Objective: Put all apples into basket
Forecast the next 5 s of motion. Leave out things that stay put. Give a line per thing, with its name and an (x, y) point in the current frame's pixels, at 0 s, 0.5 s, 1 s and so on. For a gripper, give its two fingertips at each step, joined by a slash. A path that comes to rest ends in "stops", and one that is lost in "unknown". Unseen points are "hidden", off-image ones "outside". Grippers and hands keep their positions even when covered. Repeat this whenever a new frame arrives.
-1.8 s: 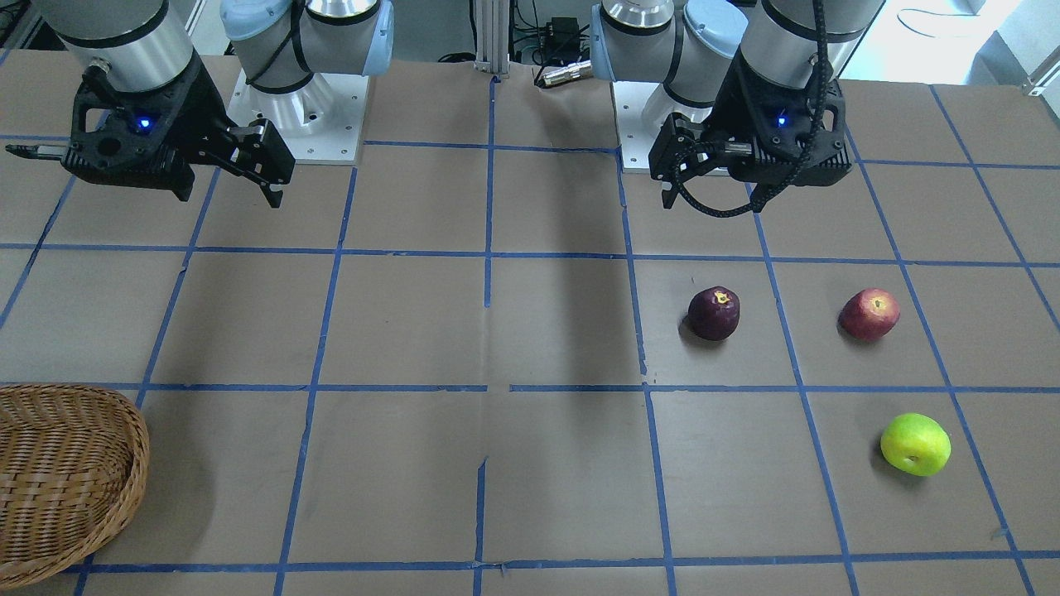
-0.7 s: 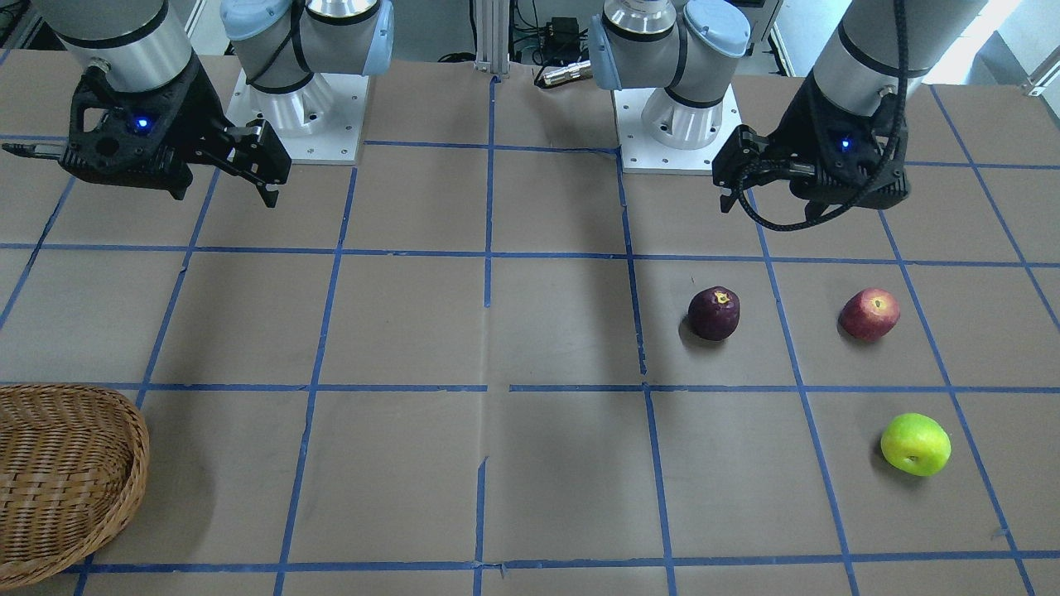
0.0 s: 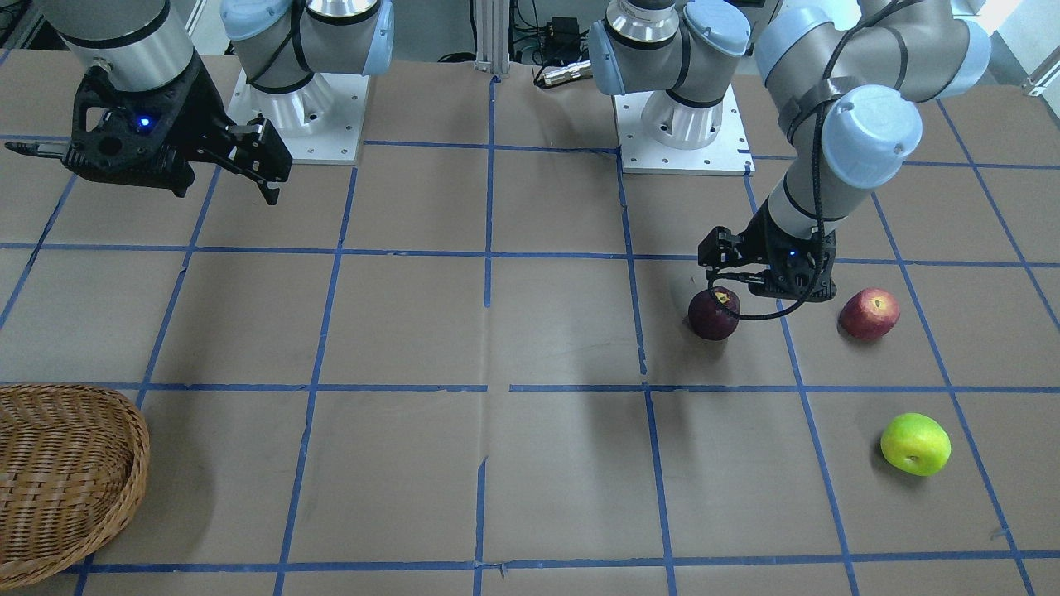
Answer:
dark purple apple: (714, 313) (716, 316) (718, 320) (675, 332) (594, 353) (512, 373) (488, 380) stops
robot's left gripper: (772, 280)/(710, 272) (750, 299)/(695, 294) (739, 309)/(697, 305) (734, 319)/(691, 321) (611, 325)/(569, 337) (517, 351)/(475, 366) (519, 349)/(464, 370) (598, 340)/(536, 357) (785, 309)/(718, 312) (884, 292)/(823, 287) (907, 295)/(850, 285)
robot's right gripper: (273, 200)/(190, 193) (277, 199)/(195, 192) (277, 199)/(195, 193) (276, 199)/(193, 192) (275, 199)/(193, 192) (275, 199)/(192, 192) (277, 201)/(195, 194) (290, 217)/(212, 210) (349, 253)/(276, 245) (443, 297)/(376, 290) (488, 327)/(424, 323)

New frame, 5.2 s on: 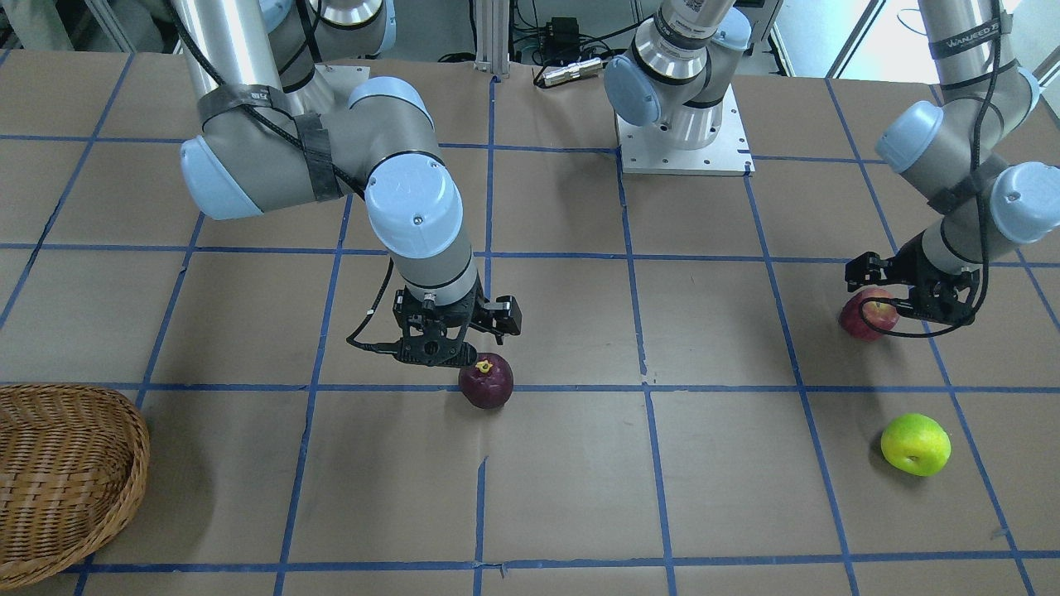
dark purple apple: (485, 381) (488, 382) (491, 382) (496, 385) (365, 404) (178, 430) (40, 427) hidden hidden hidden hidden
red apple: (870, 315) (872, 317) (874, 319) (860, 320) (761, 334) (630, 355) (523, 376) (503, 376) (489, 376) stops
robot's left gripper: (904, 298)/(849, 289) (899, 319)/(845, 310) (894, 325)/(849, 319) (884, 327)/(837, 323) (806, 327)/(759, 333) (658, 345)/(614, 364) (526, 362)/(484, 385) (520, 349)/(466, 372) (673, 329)/(612, 346) (855, 316)/(790, 314) (926, 346)/(859, 327)
robot's right gripper: (498, 337)/(435, 333) (509, 357)/(449, 354) (518, 368)/(460, 366) (521, 369)/(474, 368) (439, 404)/(386, 397) (222, 422)/(161, 415) (41, 409)/outside outside outside outside (45, 412)/outside

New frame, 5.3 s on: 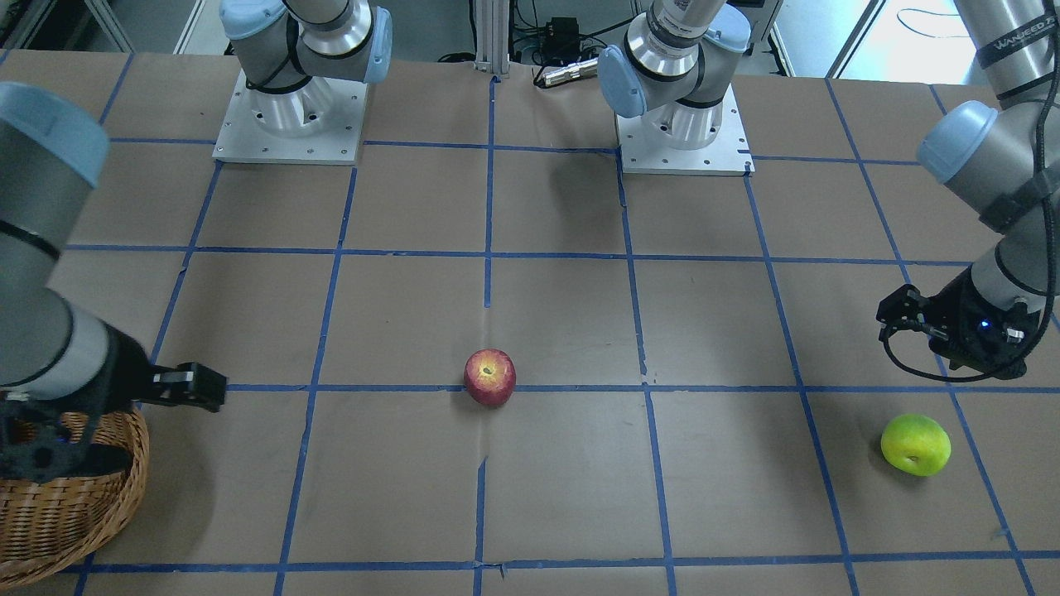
red apple: (489, 376) (489, 376) (489, 379) (490, 381) (492, 382) (494, 383) (469, 386) (360, 392) (251, 399) (129, 427) (22, 453)
green apple: (914, 444) (914, 444) (914, 444) (917, 448) (921, 453) (921, 451) (898, 438) (805, 395) (711, 355) (595, 360) (489, 367)
robot's left gripper: (945, 364)/(880, 338) (948, 398)/(886, 363) (944, 428)/(882, 392) (941, 452)/(879, 417) (956, 466)/(892, 430) (956, 478)/(893, 442) (941, 465)/(886, 434) (885, 412)/(834, 395) (732, 366)/(683, 364) (574, 357)/(524, 363) (518, 365)/(469, 374)
robot's right gripper: (216, 401)/(134, 402) (402, 379)/(329, 376) (480, 369)/(417, 362) (508, 361)/(449, 354) (524, 369)/(466, 363) (522, 371)/(465, 365) (518, 379)/(472, 374) (482, 386)/(430, 378) (274, 394)/(217, 383) (99, 407)/(36, 404) (56, 444)/outside

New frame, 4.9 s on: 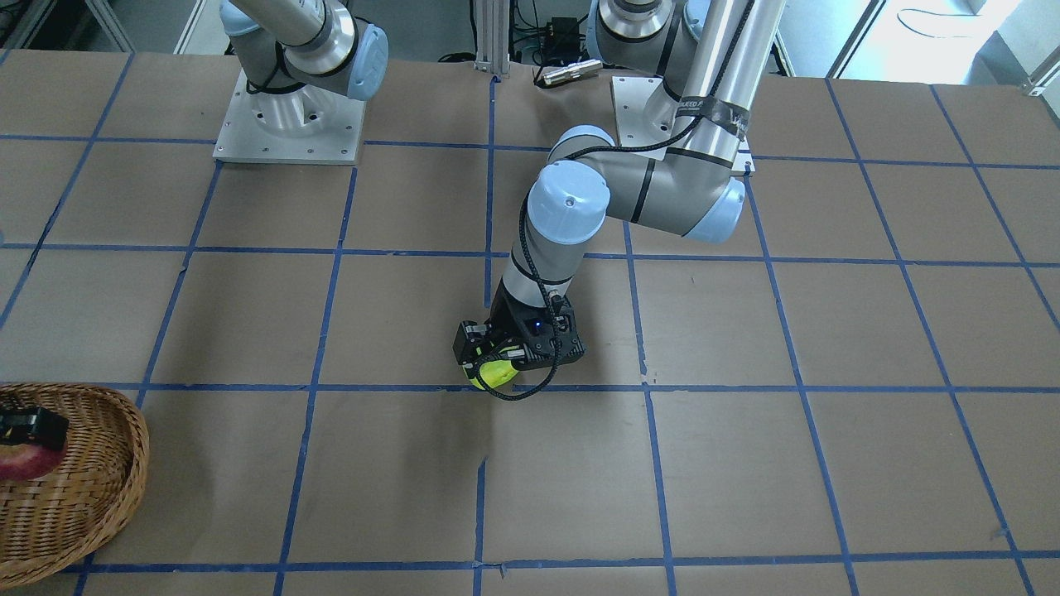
green apple: (494, 364) (457, 382) (446, 388) (446, 388) (449, 387) (449, 387) (449, 388) (448, 390) (448, 393) (446, 394) (431, 397)
robot's left gripper: (521, 364)/(472, 372) (521, 362)/(463, 371) (555, 329)/(491, 335) (666, 236)/(593, 233) (746, 195)/(669, 187) (739, 210)/(660, 197) (738, 216)/(659, 203) stops
robot's right gripper: (58, 441)/outside (51, 454)/outside (50, 456)/outside (75, 435)/outside (274, 419)/(196, 414) (425, 384)/(354, 387) (468, 368)/(402, 375) (473, 372)/(410, 379) (474, 386)/(412, 393) stops

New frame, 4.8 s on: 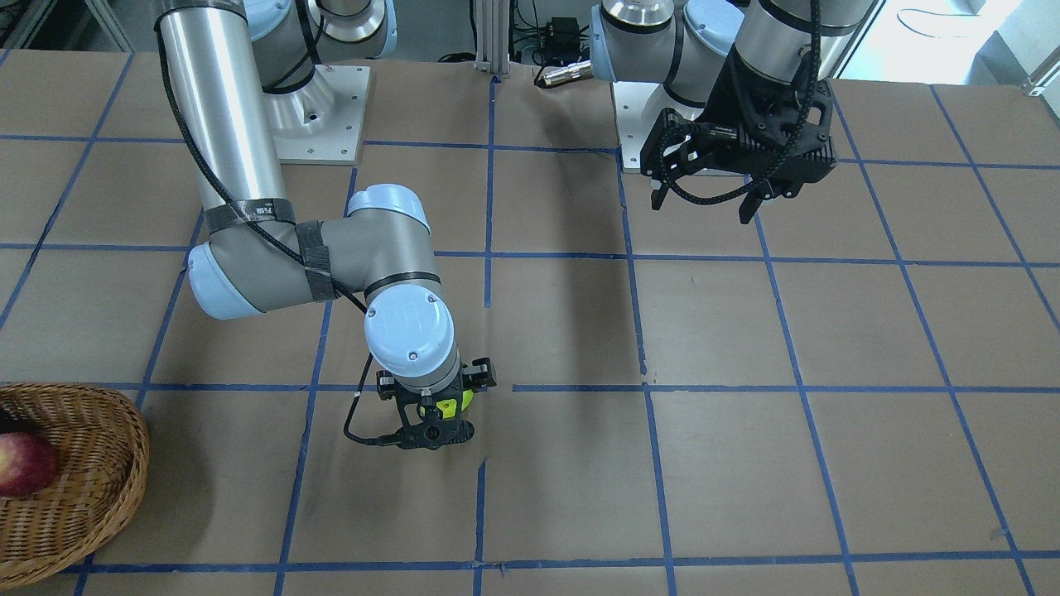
green apple: (446, 394) (409, 401) (340, 412) (212, 430) (84, 448) (51, 456) (77, 457) (85, 455) stops
robot's right gripper: (472, 385)/(413, 392) (467, 391)/(411, 398) (368, 396)/(300, 398) (185, 400)/(106, 410) (81, 431)/(8, 443) (82, 451)/(14, 460) (74, 444)/outside (71, 396)/outside (194, 288)/(100, 295) (272, 222)/(185, 221) (300, 207)/(216, 208)

